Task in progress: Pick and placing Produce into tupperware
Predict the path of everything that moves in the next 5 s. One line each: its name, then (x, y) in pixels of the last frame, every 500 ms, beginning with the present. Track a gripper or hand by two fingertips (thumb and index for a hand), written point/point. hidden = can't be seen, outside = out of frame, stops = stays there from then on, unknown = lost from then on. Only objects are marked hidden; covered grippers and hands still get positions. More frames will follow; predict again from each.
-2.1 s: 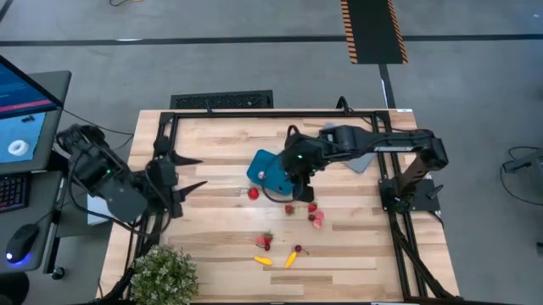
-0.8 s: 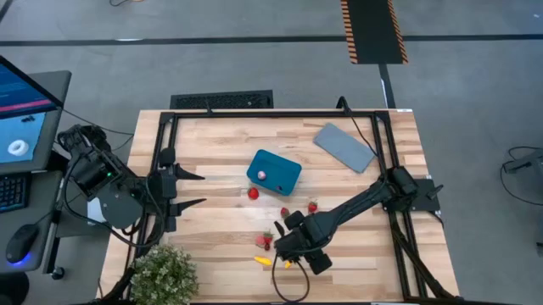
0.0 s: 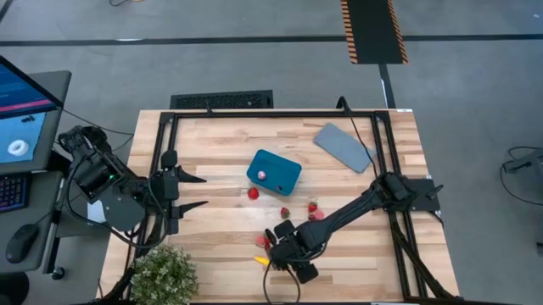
robot's right gripper: (292, 263)/(287, 252) (294, 265)/(289, 254) (296, 267)/(291, 257) (305, 269)/(301, 260) (304, 266)/(303, 264) (303, 264)/(303, 263) (289, 252)/(289, 251) (277, 215)/(277, 215) (272, 178)/(272, 178) (268, 148)/(268, 148) (268, 150)/(268, 149)

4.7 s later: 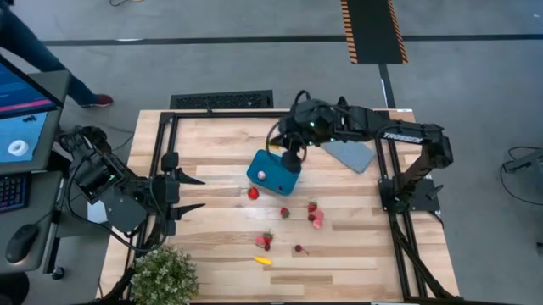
yellow toy corn: (274, 144) (273, 154) (271, 162) hidden hidden (273, 170) stops
robot's left gripper: (206, 185)/(206, 204) (206, 186)/(205, 205) (205, 186)/(205, 205) (205, 188)/(204, 207) (205, 188)/(204, 207) (208, 188)/(208, 206) (218, 188)/(218, 205) (248, 203)/(247, 219) (259, 228)/(256, 242) (261, 239)/(257, 252) (264, 231)/(261, 244)
robot's right gripper: (269, 143)/(270, 143) (267, 154)/(267, 154) (271, 164)/(271, 164) (274, 164)/(275, 163) (273, 170)/(276, 162) (278, 186)/(280, 174) (298, 227)/(300, 210) (308, 261)/(310, 245) (321, 271)/(322, 256) stops

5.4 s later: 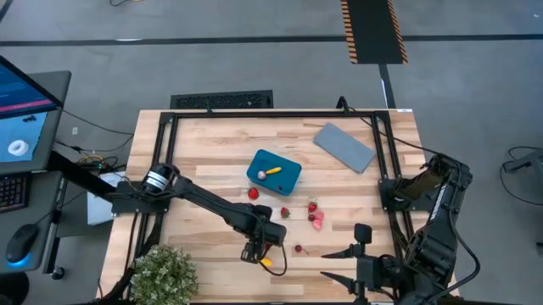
pink toy peach: hidden hidden hidden hidden hidden hidden hidden (253, 180) (261, 204) (269, 228) (273, 254)
robot's left gripper: (262, 232)/(259, 245) (262, 234)/(259, 247) (261, 238)/(259, 245) (260, 237)/(259, 243) (258, 234)/(257, 239) (264, 219)/(263, 224) (257, 196)/(256, 202) (251, 170)/(250, 174) (259, 175)/(260, 180) (272, 214)/(273, 221) (273, 252)/(272, 258)

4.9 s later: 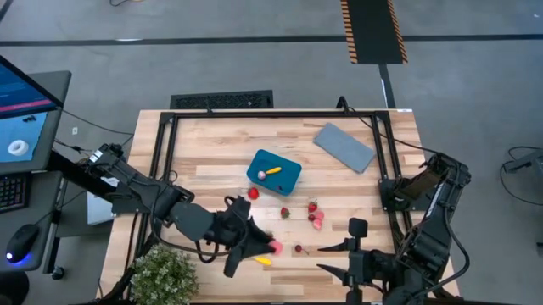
pink toy peach: (275, 247) (270, 258) (270, 223) (269, 176) (265, 167) hidden (293, 173) (291, 174) stops
human hand: outside (13, 274)/(31, 271) (26, 270)/(50, 270) (36, 266)/(66, 275) (38, 266)/(66, 271) (41, 272)/(65, 270) (46, 267)/(70, 275) outside outside outside outside
robot's left gripper: (275, 245)/(274, 251) (269, 262)/(268, 267) (273, 211)/(274, 217) (269, 170)/(271, 175) (266, 163)/(269, 167) (269, 171)/(272, 174) (270, 168)/(276, 175) (280, 167)/(286, 176) (285, 192)/(286, 207) (267, 236)/(264, 255) (253, 251)/(250, 272)
robot's right gripper: (318, 264)/(319, 249) (317, 264)/(319, 249) (317, 264)/(319, 249) (316, 263)/(318, 248) (316, 263)/(318, 248) (316, 265)/(317, 250) (316, 265)/(317, 250) (316, 265)/(317, 250) (316, 261)/(317, 246) (302, 245)/(304, 232) (285, 236)/(288, 224)

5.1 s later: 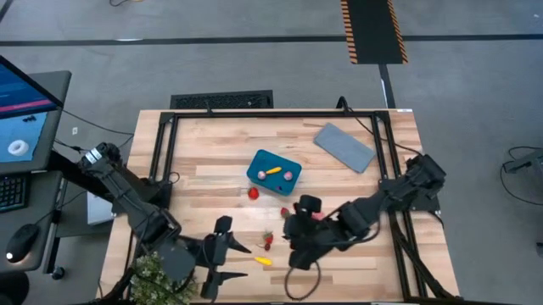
robot's left gripper: (252, 253)/(248, 273) (247, 260)/(243, 281) (235, 276)/(228, 297) (221, 290)/outside stops
robot's right gripper: (283, 236)/(285, 225) (271, 241)/(273, 230) (267, 241)/(269, 231) (265, 245)/(267, 235) (267, 244)/(269, 234) (274, 244)/(275, 234) (283, 250)/(282, 240) (295, 248)/(293, 238) (298, 245)/(296, 235) (297, 257)/(296, 246) (297, 254)/(296, 244)

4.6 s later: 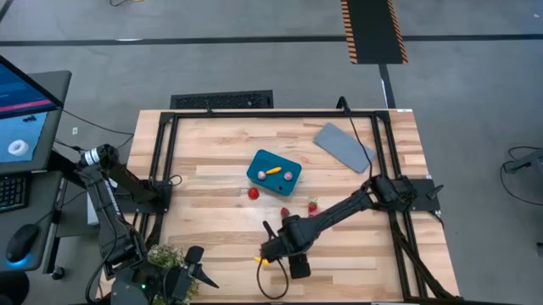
dark red cherry: hidden hidden hidden hidden hidden hidden hidden hidden (240, 267) (244, 241) (248, 216)
robot's left gripper: (218, 289)/outside (218, 289)/outside (218, 289)/outside (218, 289)/outside (218, 289)/outside (218, 289)/outside (217, 293)/outside (216, 291)/outside (213, 282)/(207, 303) stops
robot's right gripper: (296, 256)/(294, 245) (298, 254)/(297, 244) (301, 255)/(299, 244) (298, 256)/(297, 246) (299, 254)/(298, 249) (298, 255)/(298, 251) (285, 260)/(284, 255) (258, 265)/(258, 260) (238, 269)/(239, 266) (251, 278)/(251, 274) (250, 234)/(250, 229)

